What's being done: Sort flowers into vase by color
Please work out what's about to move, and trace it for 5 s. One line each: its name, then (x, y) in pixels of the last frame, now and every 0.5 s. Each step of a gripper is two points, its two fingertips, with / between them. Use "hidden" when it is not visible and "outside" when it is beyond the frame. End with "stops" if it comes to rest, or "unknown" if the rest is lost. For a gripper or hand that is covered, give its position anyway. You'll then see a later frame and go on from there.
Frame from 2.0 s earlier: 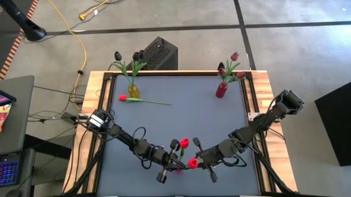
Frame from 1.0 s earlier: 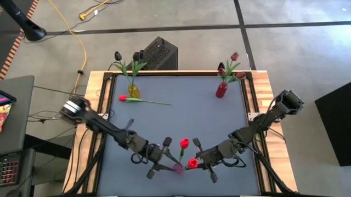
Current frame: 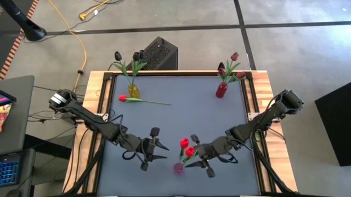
red tulip: (138, 100) (138, 100) (138, 100) (138, 100) (138, 100) (138, 100) (138, 101) (144, 106) (157, 110) (163, 110) (168, 113)
robot's left gripper: (169, 151)/(167, 157) (168, 150)/(166, 156) (167, 142)/(166, 148) (158, 118)/(159, 123) (152, 104)/(152, 109) (149, 99)/(149, 103) (146, 103)/(146, 106) (153, 108)/(153, 108) (166, 102)/(166, 102) (170, 102)/(170, 102) (177, 105)/(177, 105)
robot's right gripper: (185, 166)/(184, 161) (191, 169)/(187, 159) (199, 162)/(197, 152) (206, 152)/(204, 142) (212, 151)/(210, 140) (214, 145)/(212, 135) (215, 143)/(213, 133) (214, 143)/(213, 133) (217, 129)/(216, 119) (206, 107)/(202, 101) (187, 99)/(183, 96)

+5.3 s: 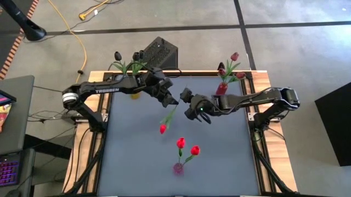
red tulip: (170, 114) (168, 115) (167, 113) (169, 106) (163, 95) (159, 91) (160, 90) (160, 89) (158, 87) (155, 96) (150, 136)
robot's left gripper: (178, 103)/(178, 103) (177, 103)/(177, 103) (177, 100)/(177, 101) (171, 84)/(171, 90) (171, 96)/(171, 102) (172, 92)/(172, 99) (171, 93)/(172, 100) (171, 94)/(171, 97) (171, 95)/(171, 95) (165, 103)/(165, 103) (154, 144)/(154, 144)
robot's right gripper: (185, 98)/(181, 95) (182, 95)/(180, 93) (183, 99)/(183, 98) (191, 103)/(191, 103) (180, 104)/(180, 103) (176, 103)/(176, 102) (176, 102)/(176, 101) (176, 101)/(176, 100) (176, 102)/(176, 100) (190, 103)/(189, 95) (209, 102)/(209, 93)

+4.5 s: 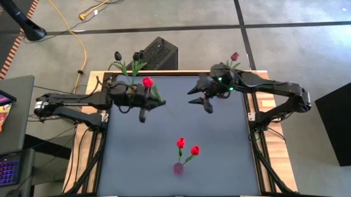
red tulip: (155, 93) (150, 133) (155, 150) (162, 150) (167, 152) (169, 152) stops
robot's left gripper: (166, 101)/(166, 101) (154, 140)/(154, 140) (162, 161)/(162, 161) (166, 158)/(166, 158) (171, 160)/(171, 160) (175, 163)/(175, 163) (175, 161)/(173, 165) (169, 154)/(165, 160) (156, 135)/(153, 142) (146, 109)/(145, 117) (137, 102)/(138, 108)
robot's right gripper: (188, 103)/(187, 95) (208, 101)/(209, 93) (210, 108)/(210, 100) (210, 109)/(209, 101) (209, 109)/(209, 101) (209, 109)/(209, 101) (209, 109)/(209, 101) (209, 109)/(209, 101) (210, 109)/(210, 101) (209, 108)/(209, 100) (206, 109)/(206, 102)

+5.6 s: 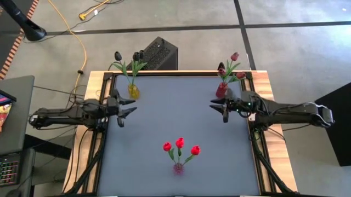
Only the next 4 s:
robot's left gripper: (136, 102)/(137, 107) (139, 105)/(140, 111) (140, 107)/(141, 113) (140, 108)/(141, 113) (140, 110)/(141, 116) stops
robot's right gripper: (209, 106)/(210, 101) (214, 102)/(215, 100) (217, 104)/(217, 104) stops

